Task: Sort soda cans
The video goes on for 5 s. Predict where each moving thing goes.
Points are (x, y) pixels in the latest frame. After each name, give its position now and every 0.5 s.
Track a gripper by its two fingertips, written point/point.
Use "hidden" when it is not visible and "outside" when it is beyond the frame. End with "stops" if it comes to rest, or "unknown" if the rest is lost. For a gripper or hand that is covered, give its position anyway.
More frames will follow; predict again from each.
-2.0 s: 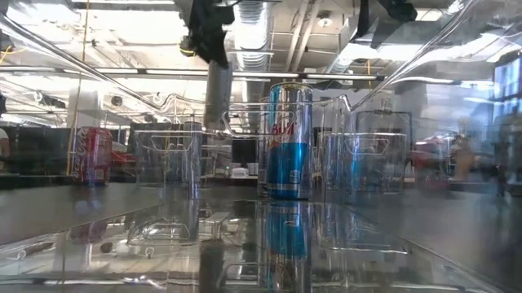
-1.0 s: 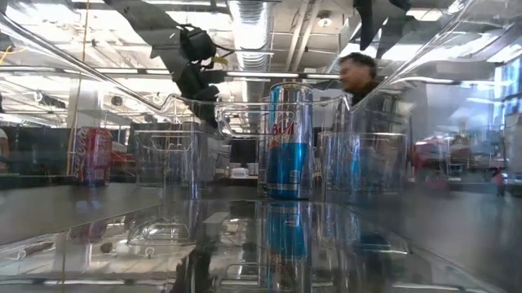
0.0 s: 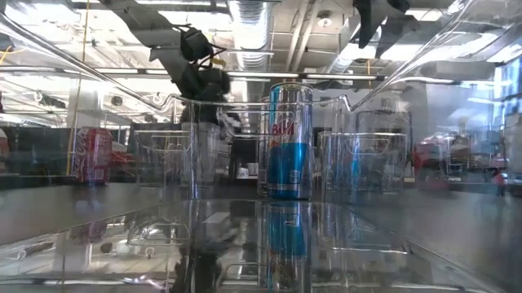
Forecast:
robot's left gripper: (208, 122)/(219, 123) (201, 85)/(210, 82) (165, 38)/(173, 21) (93, 21)/outside outside outside outside outside outside outside outside
robot's right gripper: (358, 50)/(375, 59) (325, 17)/(336, 39) (307, 8)/(310, 31) (284, 15)/(287, 36) (281, 17)/(284, 37) (276, 27)/(279, 46) (270, 22)/(272, 42) stops

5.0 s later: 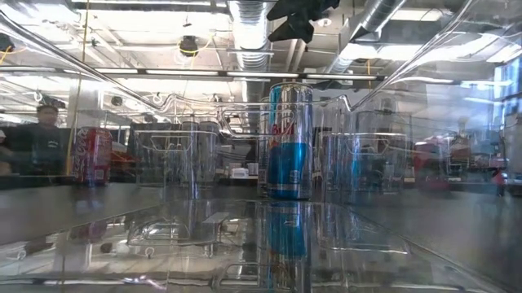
slim silver can: hidden hidden hidden (138, 44) (186, 76) (180, 120) (177, 146) (177, 150) stops
robot's left gripper: outside outside outside (117, 25)/(128, 0) (179, 65)/(189, 55) (172, 100)/(182, 98) (164, 124)/(172, 126) (168, 128)/(177, 130) (166, 129)/(178, 131) (168, 124)/(181, 126) (162, 110)/(175, 111)
robot's right gripper: (268, 19)/(270, 40) (268, 19)/(270, 40) (279, 31)/(281, 51) (285, 39)/(288, 58) (294, 46)/(298, 65) (302, 41)/(306, 61) (303, 41)/(307, 61) (297, 38)/(302, 57) (296, 38)/(302, 58) (295, 42)/(302, 60) (292, 40)/(298, 58)

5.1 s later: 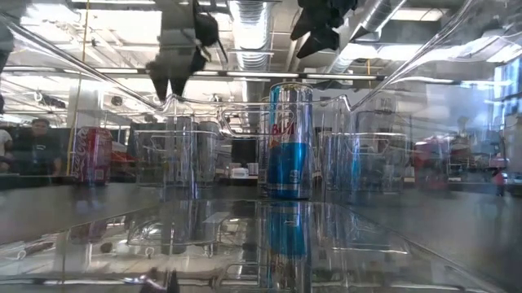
robot's left gripper: (162, 101)/(175, 101) (184, 40)/(198, 26) (183, 26)/(196, 8) (183, 27)/(195, 10) (183, 27)/(195, 11) (183, 27)/(195, 11) (184, 27)/(196, 11) (188, 25)/(200, 9) (189, 27)/(202, 12) (185, 28)/(200, 18) (172, 34)/(191, 25)
robot's right gripper: (291, 40)/(297, 57) (285, 81)/(295, 91) (278, 123)/(290, 126) (283, 125)/(295, 126) (287, 121)/(300, 123) (280, 118)/(296, 123) (284, 118)/(299, 126) (286, 121)/(297, 126) (286, 125)/(296, 130) stops

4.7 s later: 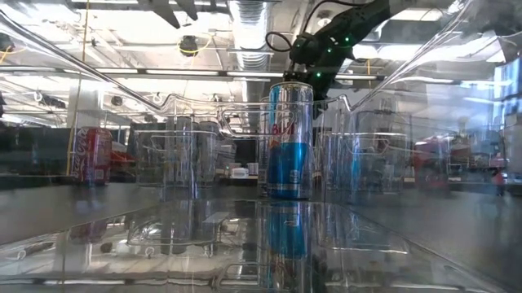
slim silver can: hidden hidden hidden (225, 100) (206, 129) (205, 149) stops
robot's left gripper: (182, 28)/(198, 21) (168, 36)/(187, 27) (167, 35)/(189, 25) (168, 31)/(182, 22) (154, 24)/(167, 16) (157, 20)/(168, 13) (158, 20)/(169, 12) (153, 22)/(165, 13) stops
robot's right gripper: (289, 127)/(298, 130) (288, 121)/(295, 125) (252, 61)/(260, 69) (214, 59)/(225, 68) (201, 110)/(213, 116) (196, 111)/(208, 113) (199, 115)/(211, 117) (202, 113)/(215, 117) (201, 115)/(215, 120) (202, 114)/(217, 120) (193, 110)/(215, 117)

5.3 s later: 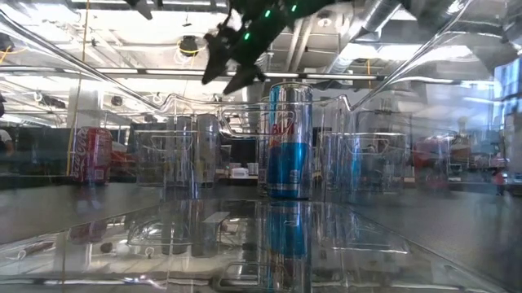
robot's left gripper: (154, 21)/(163, 8) (148, 17)/(157, 3) (121, 57)/(136, 45) (121, 76)/(136, 66) (120, 76)/(136, 66) (123, 72)/(137, 62) (143, 58)/(153, 41) (185, 66)/(189, 42) (224, 89)/(225, 69) (218, 87)/(215, 66) (238, 73)/(222, 55)
robot's right gripper: (205, 83)/(226, 94) (206, 118)/(226, 126) (209, 132)/(225, 138) (207, 140)/(222, 145) (205, 136)/(220, 141) (204, 119)/(218, 125) (244, 58)/(253, 74) (260, 32)/(268, 54) (296, 41)/(294, 61) (306, 52)/(309, 71) (341, 29)/(356, 53)

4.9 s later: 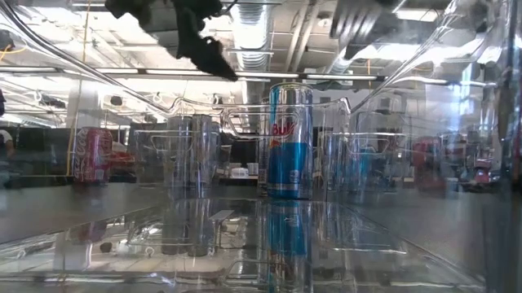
slim silver can: (272, 154) (272, 154) (272, 154) (272, 154) hidden hidden hidden hidden hidden hidden (301, 99)
robot's left gripper: (236, 76)/(219, 63) (253, 72)/(239, 46) (271, 104)/(257, 86) (281, 125)/(272, 109) (287, 126)/(286, 121) (287, 127)/(285, 123) (285, 130)/(282, 126) (281, 135)/(279, 130) (278, 138)/(274, 133) (279, 137)/(278, 130) (267, 90)/(267, 76)
robot's right gripper: (332, 38)/(346, 59) (359, 19)/(374, 43) (355, 28)/(372, 48) (339, 53)/(361, 69) (316, 82)/(336, 93) (299, 88)/(314, 99) (289, 100)/(305, 116) (284, 122)/(298, 134) (275, 112)/(287, 125) (281, 118)/(292, 128) (286, 80)/(296, 94)

